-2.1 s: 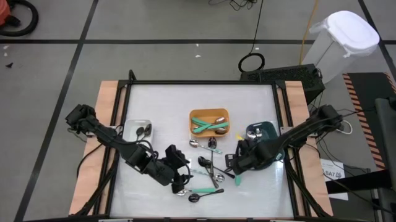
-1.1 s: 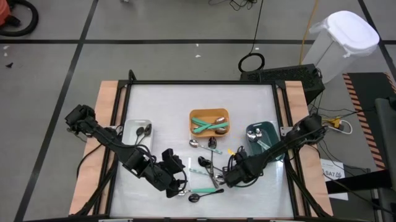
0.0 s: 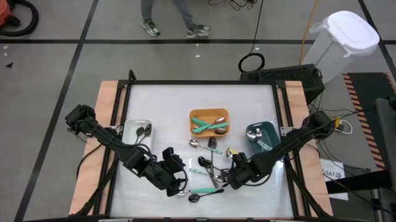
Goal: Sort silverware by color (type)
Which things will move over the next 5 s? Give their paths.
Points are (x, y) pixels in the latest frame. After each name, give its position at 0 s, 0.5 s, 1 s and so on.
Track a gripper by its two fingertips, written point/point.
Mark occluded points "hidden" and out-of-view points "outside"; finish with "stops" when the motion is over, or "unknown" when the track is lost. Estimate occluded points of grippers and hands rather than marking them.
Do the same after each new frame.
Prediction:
green-handled spoon: (236, 166) (231, 156) (223, 140) (219, 128) (213, 122) (210, 121) stops
robot's left gripper: (186, 166)/(188, 180) (186, 165)/(188, 179) (187, 160)/(192, 172) (188, 157)/(193, 169) (189, 151)/(195, 163) (188, 151)/(195, 162) (188, 151)/(195, 162) (188, 150)/(194, 161) (187, 155)/(192, 167) (187, 167)/(188, 181) (197, 180)/(198, 194)
robot's right gripper: (232, 176)/(235, 176) (228, 171)/(230, 170) (228, 151)/(230, 149) (228, 133)/(228, 130) (223, 120)/(223, 117) (216, 124)/(216, 121) (218, 126)/(218, 123) (219, 123)/(220, 116) (219, 132)/(224, 125) (226, 157)/(230, 149) (242, 168)/(244, 159)

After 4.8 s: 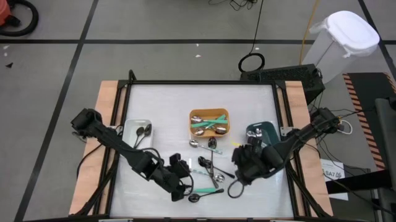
green-handled spoon: (195, 191) (195, 191) (195, 191) (194, 189) (194, 188) (196, 187) (203, 182) (217, 178) (226, 173) (228, 172) (229, 170)
robot's left gripper: (190, 172)/(192, 186) (197, 181)/(198, 195) (197, 182)/(199, 195) (199, 179)/(200, 190) (194, 184)/(195, 192) (195, 186)/(195, 188) (206, 180)/(206, 182) (220, 178)/(220, 180) (229, 172)/(229, 175) (231, 169)/(232, 171) (232, 169)/(232, 171)
robot's right gripper: (239, 162)/(242, 154) (249, 174)/(251, 165) (252, 172)/(254, 162) (252, 170)/(254, 161) (251, 169)/(253, 160) (252, 169)/(254, 160) (248, 174)/(250, 164) (243, 176)/(245, 166) (246, 175)/(246, 161) (245, 175)/(245, 162) (244, 172)/(244, 165)

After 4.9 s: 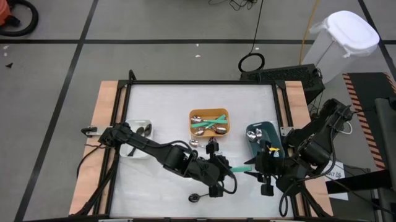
green-handled spoon: (229, 170) (229, 169) (231, 166) (227, 143) (214, 124) (210, 122) (210, 124) stops
robot's left gripper: (231, 169)/(232, 171) (231, 169)/(232, 172) (225, 159)/(230, 172) (199, 159)/(204, 169) (193, 165)/(195, 171) (202, 179)/(203, 184) (206, 172)/(207, 177) (214, 163)/(216, 168) (212, 166)/(214, 170) (204, 166)/(210, 176) (202, 173)/(207, 185)
robot's right gripper: (244, 172)/(244, 164) (244, 172)/(244, 167) (245, 169)/(245, 164) (245, 144)/(245, 141) (229, 124)/(229, 120) (222, 118)/(223, 114) (222, 121)/(224, 116) (227, 122)/(231, 113) (245, 128)/(248, 119) (252, 142)/(254, 134) (251, 157)/(254, 148)

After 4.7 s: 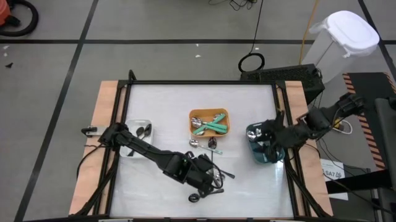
black spoon: (205, 195) (205, 195) (205, 195) (205, 195) (205, 195) (205, 195) (206, 194) (207, 186) (210, 171) (198, 161) (182, 153)
robot's left gripper: (202, 169)/(208, 179) (206, 175)/(210, 187) (206, 186)/(209, 201) (208, 190)/(211, 201) (206, 190)/(208, 198) (204, 191)/(206, 199) (207, 194)/(207, 195) (209, 188)/(209, 188) (210, 172)/(210, 172) (209, 162)/(209, 162) (191, 158)/(191, 158)
robot's right gripper: (253, 151)/(255, 142) (251, 161)/(253, 152) (254, 168)/(256, 158) (254, 167)/(256, 158) (256, 168)/(258, 159) (255, 168)/(257, 159) (254, 171)/(255, 163) (252, 171)/(253, 162) (251, 163)/(252, 154) (244, 168)/(245, 158) (222, 165)/(225, 152)

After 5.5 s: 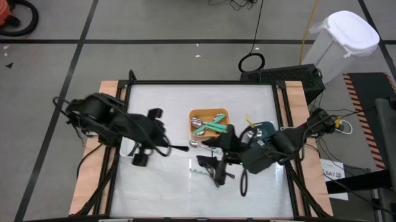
black spoon: (166, 146) (143, 138) (143, 136) (143, 137) (142, 133) (141, 140) (139, 146) (138, 150) (137, 151) (141, 152) (142, 151)
robot's left gripper: (168, 146)/(168, 146) (145, 135)/(145, 135) (145, 134)/(145, 134) (145, 137)/(145, 137) (143, 132)/(143, 132) (141, 141)/(141, 141) (139, 145)/(139, 145) (137, 149)/(137, 149) (136, 150)/(136, 150) (140, 151)/(140, 151) (142, 152)/(142, 152)
robot's right gripper: (198, 155)/(202, 142) (179, 156)/(183, 144) (175, 144)/(180, 133) (179, 139)/(185, 130) (185, 147)/(189, 137) (184, 146)/(189, 137) (181, 149)/(186, 140) (179, 157)/(185, 150) (176, 158)/(181, 151) (163, 156)/(170, 151) (152, 164)/(159, 161)

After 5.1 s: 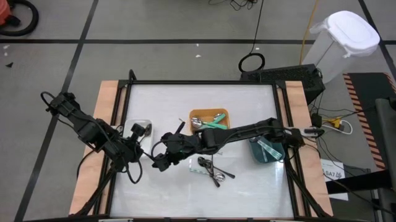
black spoon: (142, 151) (143, 151) (145, 149) (152, 130) (153, 104) (145, 90) stops
robot's left gripper: (143, 151)/(143, 151) (145, 151)/(145, 151) (149, 143)/(148, 149) (145, 123)/(148, 133) (129, 99)/(129, 106) (131, 100)/(130, 108) (144, 99)/(143, 106) (155, 101)/(154, 106) (159, 105)/(158, 111) (157, 104)/(156, 109) (157, 107)/(157, 107)
robot's right gripper: (152, 164)/(158, 161) (154, 160)/(155, 159) (154, 159)/(154, 159) (165, 147)/(165, 147) (162, 120)/(162, 120) (153, 109)/(153, 109) (153, 111)/(153, 111) (153, 115)/(153, 114) (153, 114)/(153, 114) (153, 112)/(153, 111) (153, 110)/(154, 110)

